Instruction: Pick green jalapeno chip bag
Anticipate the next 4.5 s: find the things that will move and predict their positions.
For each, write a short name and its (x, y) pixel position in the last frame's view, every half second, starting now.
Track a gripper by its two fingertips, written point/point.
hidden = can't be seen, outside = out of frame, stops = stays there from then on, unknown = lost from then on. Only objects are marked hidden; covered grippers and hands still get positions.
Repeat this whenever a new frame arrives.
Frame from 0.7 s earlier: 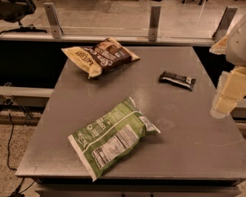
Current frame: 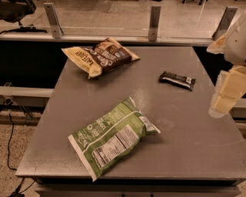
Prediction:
green jalapeno chip bag: (111, 137) (111, 137) (111, 137) (111, 137) (111, 137) (111, 137) (113, 138) (117, 133) (121, 120) (123, 112)
robot gripper with cream fingers: (214, 115)/(208, 50) (191, 122)/(180, 56) (168, 129)/(153, 63) (151, 140)/(133, 76) (143, 148)/(122, 87) (136, 149)/(117, 98) (131, 138)/(120, 109) (130, 123)/(126, 111) (133, 109)/(130, 99) (136, 101)/(133, 92)

